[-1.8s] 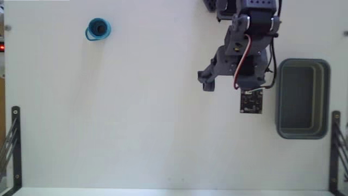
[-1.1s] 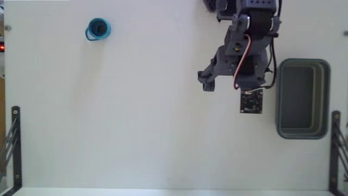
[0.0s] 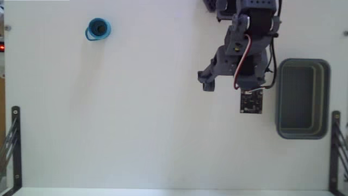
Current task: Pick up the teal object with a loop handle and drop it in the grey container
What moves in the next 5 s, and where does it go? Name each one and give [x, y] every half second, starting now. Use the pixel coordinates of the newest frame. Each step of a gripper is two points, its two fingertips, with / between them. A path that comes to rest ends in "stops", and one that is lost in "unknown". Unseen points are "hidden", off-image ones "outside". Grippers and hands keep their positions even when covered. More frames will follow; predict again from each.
gripper: [238, 84]/[235, 39] [238, 84]/[235, 39] [238, 84]/[235, 39] [238, 84]/[235, 39] [238, 84]/[235, 39] [215, 81]/[224, 38] [185, 68]/[209, 33] [163, 49]/[198, 24] [156, 40]/[194, 20] [149, 29]/[191, 15] [144, 18]/[188, 10]

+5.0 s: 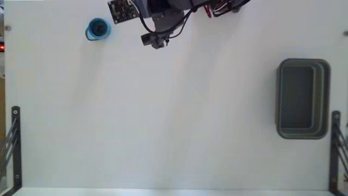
gripper: [144, 19]/[188, 10] [141, 9]/[186, 5] [141, 9]/[186, 5] [133, 13]/[179, 8] [118, 18]/[165, 13] [104, 23]/[151, 18] [95, 26]/[142, 21] [89, 29]/[136, 23] [87, 29]/[134, 23] stops

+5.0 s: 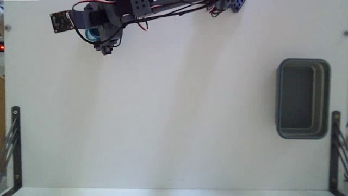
gripper: [88, 31]/[133, 26] [90, 31]/[135, 26] [90, 32]/[134, 26] [90, 32]/[132, 27] [90, 32]/[130, 27] [90, 33]/[128, 28] [89, 33]/[125, 28] [89, 33]/[123, 29] [89, 33]/[120, 29] [89, 33]/[118, 30] [89, 33]/[116, 30]

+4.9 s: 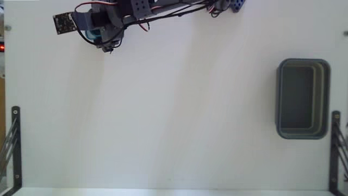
teal cap with loop handle: [98, 29] [98, 29] [98, 29] [98, 29] [98, 28] [98, 27] [98, 27] [93, 26] [90, 25] [87, 24] [88, 27]
gripper: [89, 33]/[116, 30] [89, 34]/[114, 30] [89, 34]/[113, 31] [89, 34]/[113, 31] [89, 34]/[113, 31] [91, 33]/[116, 29] [88, 32]/[114, 28] [85, 31]/[111, 27] [80, 29]/[108, 26] stops

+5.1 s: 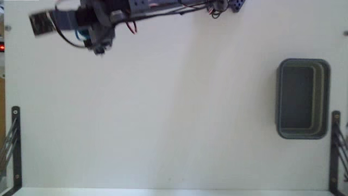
teal cap with loop handle: [88, 28] [107, 68] [161, 102] [214, 128] [267, 119] [298, 107] [298, 92] [298, 93] [295, 88] [294, 87] hidden
gripper: [80, 33]/[109, 28] [100, 74]/[125, 61] [155, 122]/[170, 99] [227, 141]/[227, 113] [286, 128]/[275, 102] [319, 111]/[302, 89] [325, 108]/[292, 68] [326, 108]/[292, 67] [326, 107]/[291, 67] [317, 107]/[285, 65] [298, 107]/[272, 62]

